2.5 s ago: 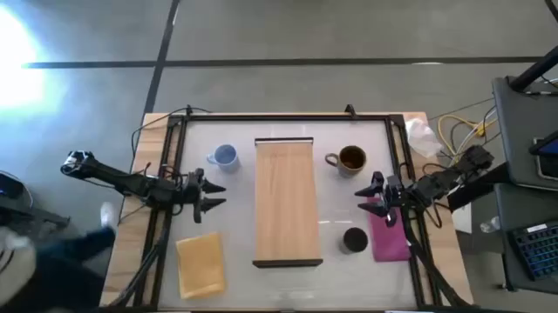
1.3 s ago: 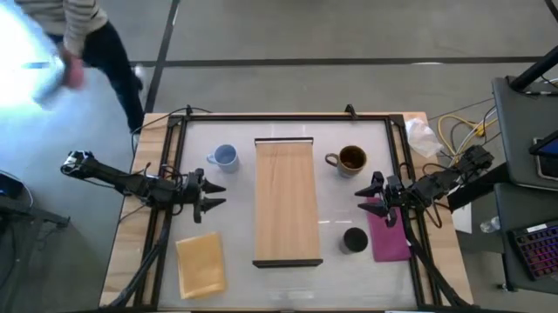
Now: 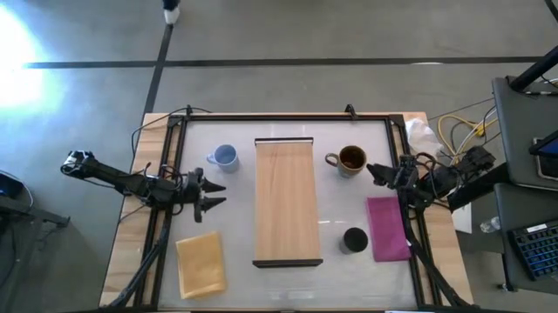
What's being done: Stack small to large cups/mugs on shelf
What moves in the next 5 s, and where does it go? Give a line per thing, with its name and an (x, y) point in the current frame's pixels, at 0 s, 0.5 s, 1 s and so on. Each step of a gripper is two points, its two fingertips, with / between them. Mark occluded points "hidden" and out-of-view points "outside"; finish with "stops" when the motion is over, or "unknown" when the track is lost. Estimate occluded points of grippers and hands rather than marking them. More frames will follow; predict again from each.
light blue mug: (225, 158) (225, 158) (225, 158) (225, 158) (225, 158) (225, 158) (225, 158) (225, 158) (225, 158) (230, 152) (235, 147)
robot's left gripper: (226, 189)/(227, 198) (226, 186)/(227, 196) (214, 166)/(211, 171) (197, 145)/(193, 148) (201, 140)/(201, 144) (196, 135)/(203, 144) (210, 131)/(218, 141) (212, 127)/(218, 135) (218, 136)/(224, 143) (223, 140)/(228, 147) (220, 142)/(220, 142)
robot's right gripper: (373, 165)/(366, 165) (365, 131)/(365, 128) (347, 127)/(350, 126) (338, 117)/(343, 113) (328, 114)/(336, 110) (342, 115)/(352, 113) (348, 117)/(358, 115) (352, 125)/(362, 123) (354, 127)/(365, 126) stops

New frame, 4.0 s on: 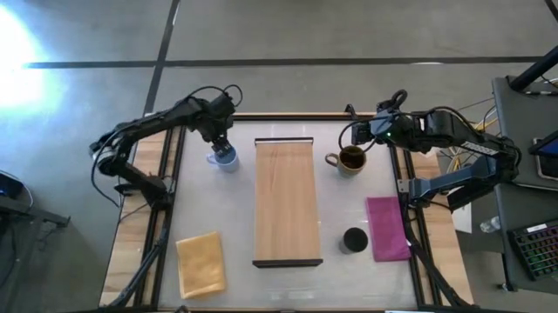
light blue mug: (225, 158) (230, 152) (235, 147) (240, 141) (273, 150) (278, 156) (282, 160) (284, 162) stops
robot's left gripper: (218, 136)/(224, 143) (223, 140)/(228, 147) (220, 142)/(220, 142) (236, 126)/(236, 126) (272, 136)/(272, 136) (277, 145)/(277, 145) (284, 151)/(284, 151) (283, 149)/(283, 149) (283, 149)/(283, 149) (285, 146)/(286, 150) (283, 139)/(285, 143)
robot's right gripper: (354, 127)/(365, 126) (354, 126)/(365, 126) (353, 129)/(364, 128) (366, 139)/(377, 137) (341, 145)/(344, 144) (313, 159)/(313, 159) (309, 163)/(309, 163) (313, 166)/(313, 166) (305, 166)/(305, 166) (302, 169)/(302, 169) (311, 156)/(311, 156)

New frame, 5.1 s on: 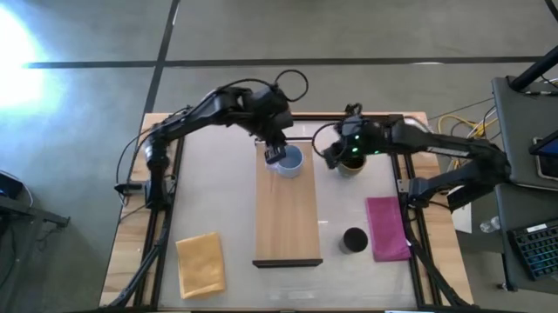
brown mug: (350, 162) (350, 162) (350, 162) (350, 163) (353, 165) (354, 168) (339, 175) (306, 187) (291, 193) (292, 190) (291, 188)
robot's left gripper: (287, 138)/(288, 143) (288, 136)/(289, 141) (279, 143)/(280, 148) (266, 149)/(268, 153) (261, 149)/(263, 153) (258, 145)/(260, 148) (256, 149)/(258, 153) (242, 159)/(244, 163) (247, 176)/(248, 180) (255, 186)/(255, 190) (258, 189)/(258, 193)
robot's right gripper: (325, 150)/(325, 150) (357, 155)/(365, 152) (359, 159)/(368, 157) (357, 163)/(363, 162) (359, 165)/(360, 165) (367, 164)/(368, 164) (344, 175)/(345, 175) (310, 184)/(311, 183) (299, 192)/(300, 192) (304, 187)/(305, 186) (303, 183)/(305, 182)

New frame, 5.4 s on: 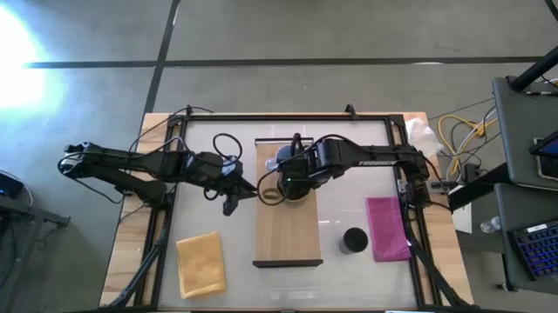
black cup: (354, 241) (354, 241) (354, 241) (354, 241) (354, 241) (354, 241) (353, 240) (344, 237) (304, 224) (295, 229) (295, 231)
robot's left gripper: (258, 189)/(258, 193) (258, 190)/(258, 194) (258, 190)/(258, 194) (258, 190)/(258, 194) (258, 189)/(259, 193) (258, 189)/(259, 192) (258, 187)/(259, 191) (258, 188)/(259, 191) (252, 199)/(253, 202) (263, 212)/(263, 216) (275, 233)/(275, 237)
robot's right gripper: (301, 184)/(307, 181) (308, 181)/(316, 178) (348, 226)/(355, 221) (362, 238)/(370, 234) (358, 237)/(366, 233) (359, 238)/(363, 237) (356, 242)/(356, 242) (356, 226)/(356, 226) (313, 212)/(313, 212) (309, 216)/(309, 216) (302, 222)/(302, 222)

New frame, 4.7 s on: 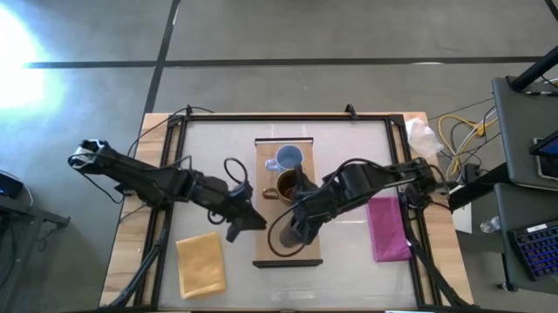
robot's left gripper: (268, 222)/(268, 226) (278, 236)/(278, 240) (285, 241)/(285, 245) (285, 237)/(285, 241) (278, 233)/(278, 237) (231, 216)/(228, 220) (216, 223)/(211, 228) (192, 190)/(189, 194) (204, 195)/(202, 199) (209, 199)/(207, 202) (213, 184)/(212, 187)
robot's right gripper: (306, 220)/(306, 220) (302, 219)/(302, 219) (298, 219)/(300, 216) (301, 215)/(304, 210) (310, 205)/(313, 201) (334, 215)/(333, 210) (330, 227)/(328, 222) (356, 189)/(354, 184) (348, 185)/(346, 181) (355, 184)/(354, 180) (357, 192)/(356, 189)

